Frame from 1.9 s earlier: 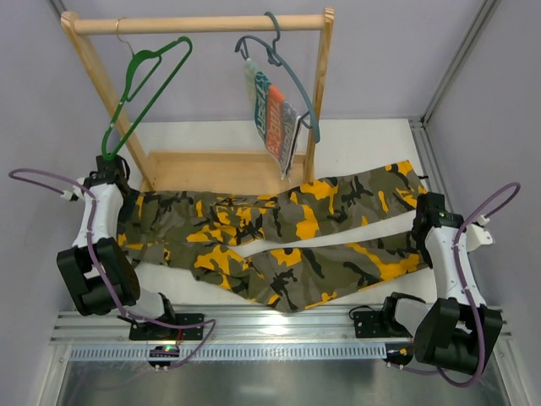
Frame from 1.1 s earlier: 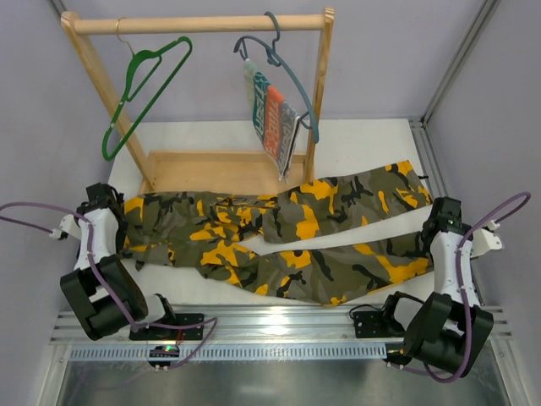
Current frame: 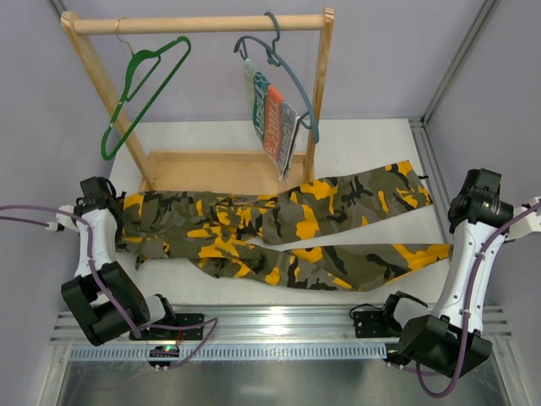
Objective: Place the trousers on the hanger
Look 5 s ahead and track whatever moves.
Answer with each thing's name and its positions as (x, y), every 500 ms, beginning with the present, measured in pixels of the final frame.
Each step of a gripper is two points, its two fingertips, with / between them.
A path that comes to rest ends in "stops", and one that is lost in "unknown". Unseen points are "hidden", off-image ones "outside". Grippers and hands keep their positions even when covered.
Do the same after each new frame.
robot's left gripper: (113, 239)/(113, 239) (105, 234)/(105, 234) (101, 227)/(101, 227) (107, 253)/(111, 231) (120, 264)/(126, 244) (131, 259)/(131, 259) (117, 245)/(117, 245) (113, 240)/(113, 240) (111, 239)/(111, 239) stops
robot's right gripper: (474, 249)/(474, 249) (486, 251)/(486, 251) (469, 251)/(469, 251) (449, 230)/(449, 230) (447, 232)/(447, 232) (447, 233)/(447, 233) (468, 230)/(468, 230) (497, 226)/(497, 226) (469, 222)/(469, 222) (447, 195)/(449, 196) (434, 201)/(444, 210)

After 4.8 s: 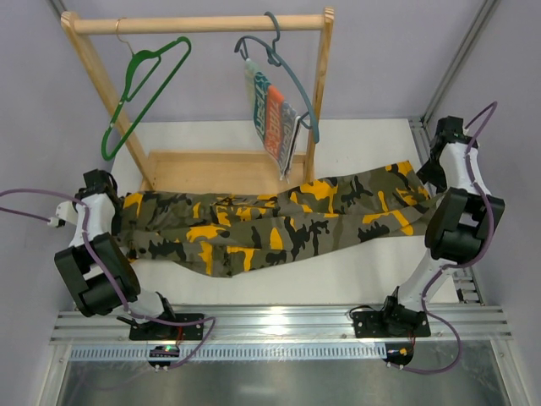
camouflage trousers: (271, 222) (271, 222) (271, 222) (271, 223) (272, 224) (273, 225) (274, 225) (274, 225) (275, 226) (278, 230) (281, 234)
robot's left gripper: (111, 236)/(111, 236) (113, 234)/(113, 234) (113, 233)/(113, 233) (113, 233)/(113, 233) (110, 227)/(110, 226) (108, 227)/(108, 227) (109, 227)/(109, 227) (109, 226)/(109, 226) (109, 226)/(110, 226) (109, 229)/(110, 228) (103, 230)/(113, 211)
robot's right gripper: (426, 185)/(438, 193) (436, 218)/(444, 226) (427, 226)/(434, 234) (430, 232)/(432, 234) (456, 233)/(456, 233) (451, 249)/(452, 250) (430, 256)/(436, 264) (431, 257)/(436, 265) (439, 265)/(439, 265) (461, 265)/(461, 265) (437, 237)/(446, 248)

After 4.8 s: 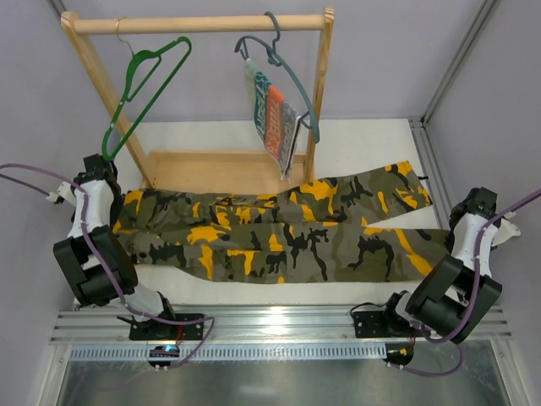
robot's left gripper: (105, 234)/(112, 218) (103, 234)/(117, 213) (122, 239)/(129, 228) (156, 209)/(158, 207) (162, 209)/(175, 201) (129, 212)/(143, 199) (119, 252)/(127, 233) (148, 211)/(148, 210) (185, 218)/(196, 213) (172, 203)/(189, 195) (137, 218)/(153, 205)
robot's right gripper: (456, 260)/(459, 265) (395, 195)/(407, 204) (375, 189)/(388, 196) (375, 187)/(387, 194) (371, 186)/(384, 192) (369, 178)/(382, 184) (364, 179)/(377, 184) (363, 180)/(376, 185) (359, 180)/(372, 185) stops

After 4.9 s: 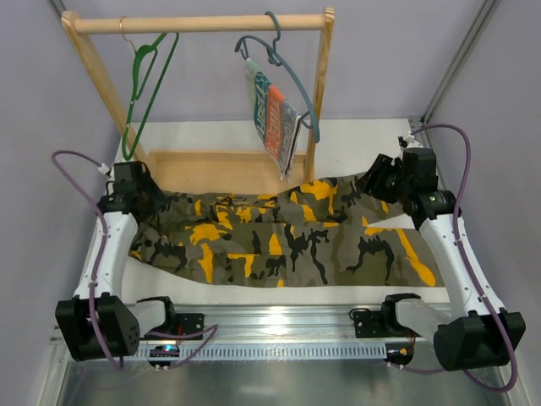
robot's left gripper: (147, 214)/(163, 202) (104, 256)/(113, 238) (116, 272)/(121, 253) (120, 274)/(125, 255) (118, 267)/(122, 255) (116, 266)/(116, 265) (103, 270)/(103, 270) (92, 277)/(92, 276) (91, 271)/(91, 271) stops
robot's right gripper: (357, 183)/(369, 188) (356, 183)/(369, 188) (356, 184)/(369, 189) (357, 185)/(370, 189) (357, 186)/(370, 190) (362, 188)/(375, 193) (391, 211)/(402, 222) (402, 219)/(410, 229) (438, 249)/(443, 263) (423, 202)/(431, 215) (422, 197)/(429, 208)

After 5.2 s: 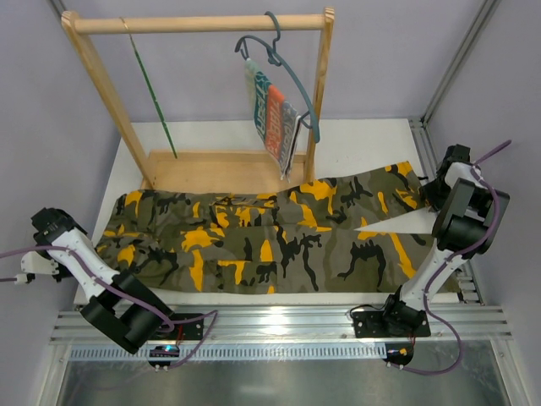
camouflage trousers: (276, 239) (276, 239) (276, 240) (276, 240) (276, 240) (276, 240) (276, 240) (272, 233) (270, 231) stops
robot's left gripper: (94, 272)/(94, 272) (94, 272)/(94, 272) (94, 272)/(94, 272) (95, 266)/(95, 266) (101, 262)/(101, 262) (100, 258)/(100, 258) (99, 258)/(99, 258) (88, 259)/(88, 259) (66, 252)/(66, 252) (71, 254)/(71, 254) (83, 252)/(83, 252)
robot's right gripper: (423, 202)/(430, 212) (429, 208)/(429, 208) (438, 229)/(438, 229) (444, 221)/(450, 231) (448, 270)/(451, 282) (447, 288)/(448, 300) (454, 290)/(454, 290) (500, 253)/(500, 253) (511, 267)/(511, 267) (479, 225)/(479, 225) (480, 230)/(480, 230)

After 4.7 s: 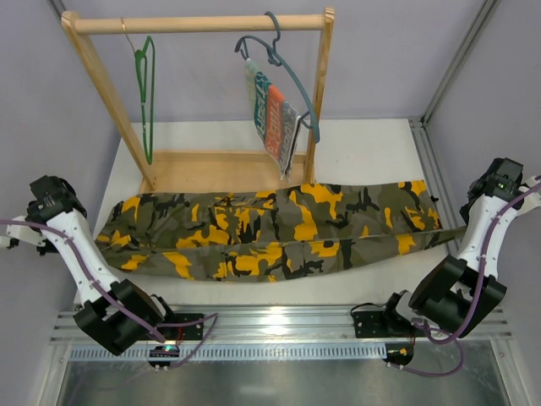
robot's left gripper: (79, 255)/(79, 255) (74, 253)/(74, 253) (63, 250)/(63, 250) (74, 245)/(74, 245) (82, 234)/(82, 234) (86, 229)/(86, 229) (93, 223)/(93, 223) (91, 227)/(98, 197) (102, 240)/(111, 211) (108, 257)/(113, 227) (112, 263)/(117, 233)
robot's right gripper: (473, 230)/(473, 230) (511, 235)/(511, 235) (508, 237)/(508, 237) (466, 228)/(466, 228) (452, 207)/(452, 207) (438, 181)/(438, 181) (426, 183)/(426, 183) (420, 174)/(430, 184) (418, 206)/(429, 218) (416, 214)/(426, 227) (420, 216)/(429, 228)

